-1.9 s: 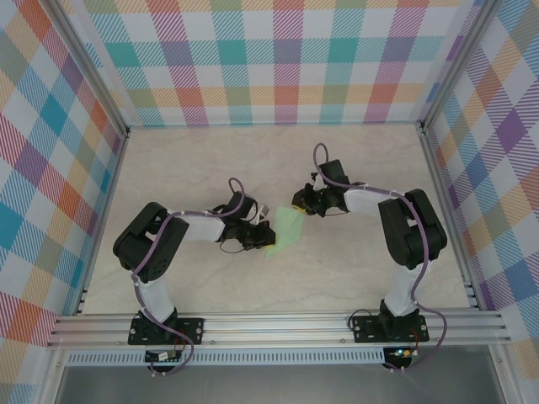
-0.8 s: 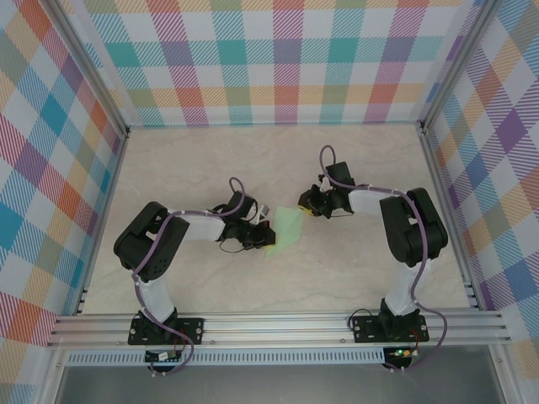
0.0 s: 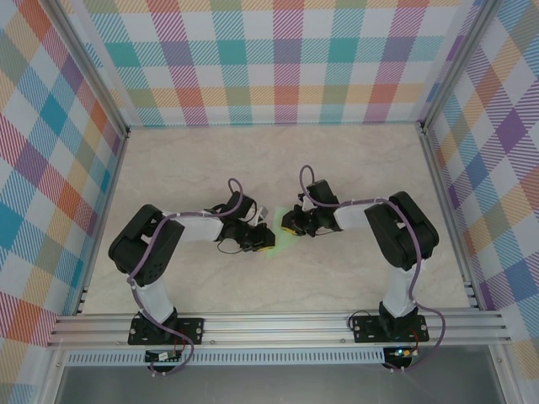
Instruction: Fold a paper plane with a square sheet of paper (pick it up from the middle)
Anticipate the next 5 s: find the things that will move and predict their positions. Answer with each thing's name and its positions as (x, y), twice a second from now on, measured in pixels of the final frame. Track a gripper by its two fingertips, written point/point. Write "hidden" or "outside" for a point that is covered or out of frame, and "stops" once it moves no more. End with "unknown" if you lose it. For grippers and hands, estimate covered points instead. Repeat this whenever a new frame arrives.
robot's left gripper: (273, 247)/(276, 246) (275, 251)/(278, 249) (271, 259)/(274, 258) (262, 258)/(264, 257) (268, 239)/(272, 238) (269, 241)/(273, 240) (272, 242)/(276, 241) (269, 245)/(274, 244) (266, 241)/(270, 240) (275, 238)/(278, 237) (274, 242)/(276, 241)
robot's right gripper: (281, 227)/(283, 228) (281, 227)/(283, 228) (281, 227)/(283, 228) (280, 227)/(283, 228) (285, 219)/(289, 221) (296, 228)/(302, 232) (294, 228)/(300, 232) (288, 230)/(293, 233) (278, 224)/(283, 227) (292, 229)/(298, 233) (294, 232)/(301, 237)

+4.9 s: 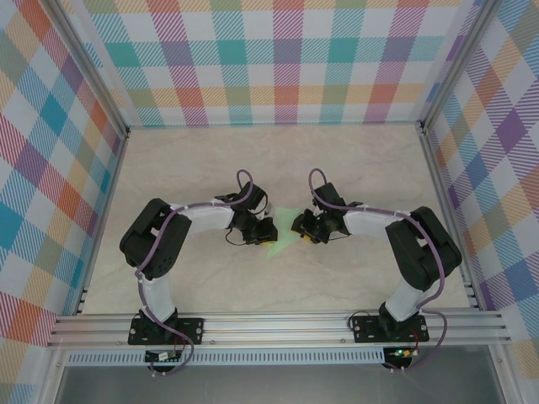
light green folded paper: (286, 228) (286, 228) (284, 228) (283, 228) (282, 228) (291, 224) (306, 233) (297, 243) (287, 244) (286, 244) (277, 243)
robot's left gripper: (274, 242)/(276, 241) (274, 242)/(276, 242) (274, 242)/(276, 242) (274, 242)/(276, 242) (276, 239)/(278, 238) (253, 230)/(257, 229) (219, 229)/(226, 227) (206, 232)/(214, 229) (214, 236)/(223, 233) (232, 241)/(240, 238) (234, 241)/(242, 238)
robot's right gripper: (293, 231)/(301, 236) (293, 232)/(299, 236) (287, 226)/(294, 232) (283, 222)/(290, 227) (282, 222)/(284, 224) (288, 218)/(288, 218) (313, 222)/(313, 222) (281, 241)/(288, 239) (280, 229)/(297, 230) (288, 233)/(297, 236) (284, 229)/(286, 230)

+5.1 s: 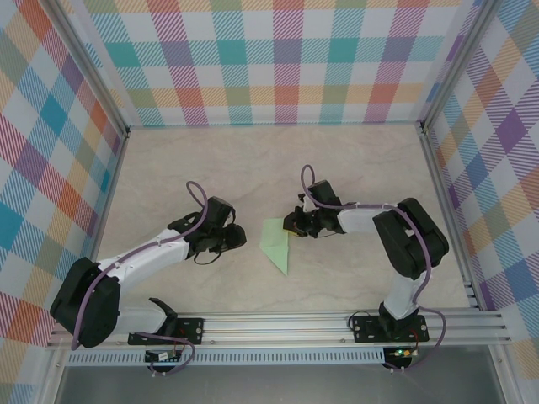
robot's left gripper: (234, 241)/(242, 238) (234, 241)/(242, 238) (237, 242)/(244, 239) (242, 243)/(249, 240) (248, 243)/(256, 240) (256, 243)/(264, 239) (264, 239)/(270, 235) (268, 236)/(269, 236) stops
robot's right gripper: (283, 228)/(284, 229) (281, 225)/(288, 229) (279, 232)/(280, 232) (277, 243)/(278, 244) (282, 249)/(284, 249) (283, 248)/(285, 249) (284, 248)/(285, 249) (284, 246)/(287, 247) (282, 247)/(291, 247) (272, 262)/(283, 256) (270, 258)/(279, 252)

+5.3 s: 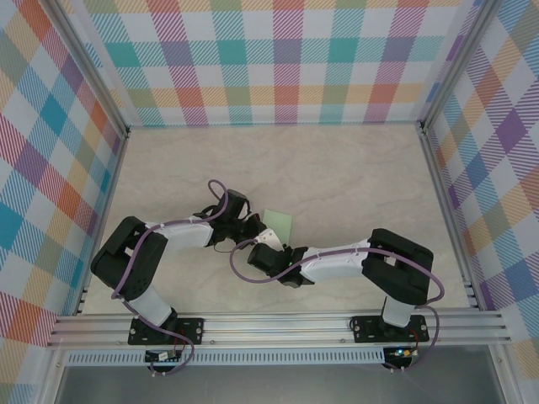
robot's left gripper: (268, 235)/(268, 235) (268, 235)/(268, 235) (263, 236)/(267, 233) (243, 230)/(254, 223) (242, 234)/(254, 226) (244, 233)/(255, 226) (254, 232)/(259, 228) (267, 232)/(272, 228) (272, 233)/(277, 228) (274, 235)/(280, 230) (274, 236)/(280, 231)

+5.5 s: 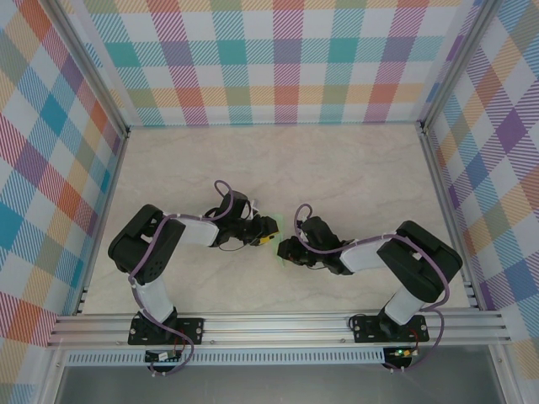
robot's left gripper: (274, 237)/(280, 232) (273, 234)/(281, 228) (271, 226)/(279, 220) (274, 233)/(282, 227) stops
robot's right gripper: (277, 251)/(280, 253) (280, 255)/(280, 255) (281, 255)/(281, 255) (280, 255)/(280, 255) (280, 255)/(280, 255) (279, 256)/(281, 257) (281, 259)/(282, 260) stops

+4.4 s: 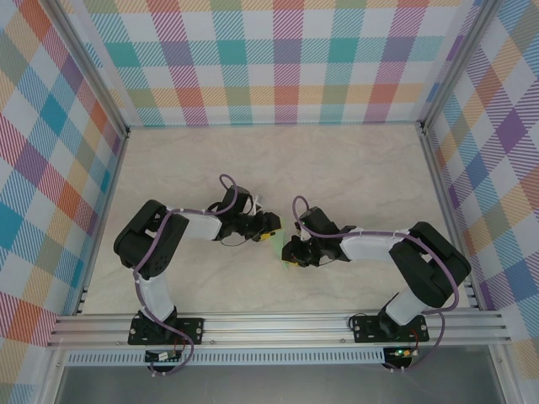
robot's right gripper: (282, 259)/(285, 260) (283, 262)/(283, 262) (282, 263)/(283, 264) (283, 266)/(285, 267) (286, 270)/(287, 271) (290, 268)/(293, 269) (273, 255)/(275, 256) (278, 264)/(279, 265) (284, 273)/(286, 274) (280, 258)/(283, 259) (277, 257)/(279, 257)

